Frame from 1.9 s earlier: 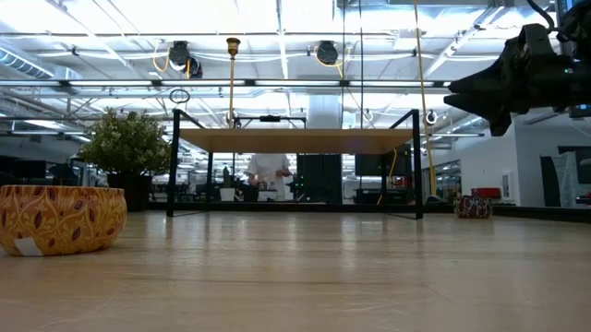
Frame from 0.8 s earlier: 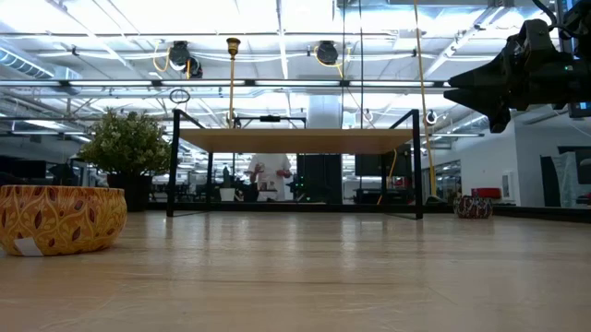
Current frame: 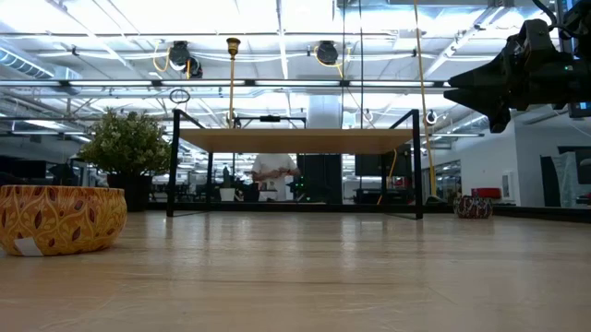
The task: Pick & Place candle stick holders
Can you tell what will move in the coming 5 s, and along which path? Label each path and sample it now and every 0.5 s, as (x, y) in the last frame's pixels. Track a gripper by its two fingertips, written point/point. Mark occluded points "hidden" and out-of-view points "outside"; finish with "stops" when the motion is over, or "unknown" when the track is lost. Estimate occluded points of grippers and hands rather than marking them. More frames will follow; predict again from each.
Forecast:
gold candlestick holder: hidden hidden hidden hidden hidden (35, 102) (155, 64) (219, 46) (230, 57) (218, 75) (215, 84)
robot's left gripper: outside outside outside outside outside (40, 8)/outside outside outside (218, 31)/(229, 25) (216, 43)/(228, 38) (217, 48)/(229, 43)

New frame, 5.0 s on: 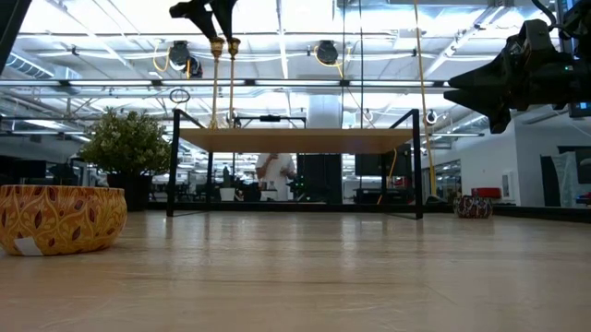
robot's left gripper: (217, 48)/(229, 43) (218, 47)/(227, 43) (213, 15)/(222, 9) outside outside outside outside outside (189, 3)/outside (159, 25)/(156, 12) (155, 36)/(152, 24)
robot's right gripper: (446, 88)/(444, 99) (446, 88)/(444, 99) (446, 88)/(444, 98) (446, 86)/(444, 98) (446, 84)/(444, 98) (464, 30)/(455, 47) outside outside outside outside outside

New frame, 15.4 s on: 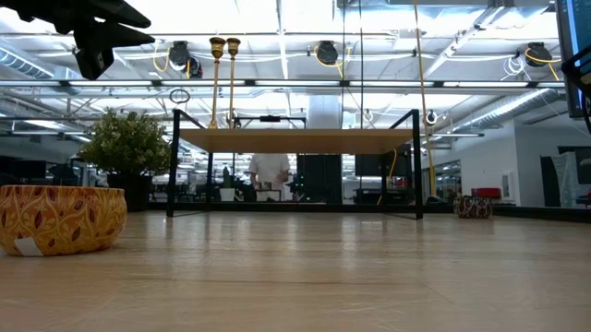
gold candlestick holder: hidden hidden (585, 138) (491, 31) (445, 16) (442, 11) (384, 6) (321, 11) (299, 35) (276, 59) (262, 75)
robot's right gripper: outside outside outside outside outside outside outside outside outside (263, 7)/(265, 14) (257, 34)/(260, 40)

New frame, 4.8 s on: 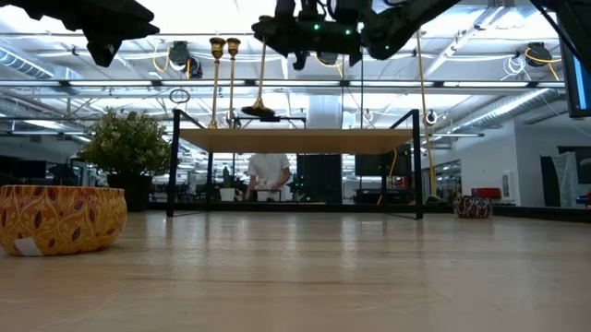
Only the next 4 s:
gold candlestick holder: (262, 74) (261, 77) (261, 80) (261, 82) stops
robot's right gripper: (257, 28)/(260, 34) (258, 35)/(260, 41) (256, 39)/(258, 45) (252, 44)/(255, 49) (253, 43)/(255, 49) (250, 42)/(254, 49) (249, 42)/(254, 50) (248, 38)/(255, 51) (248, 35)/(257, 51)

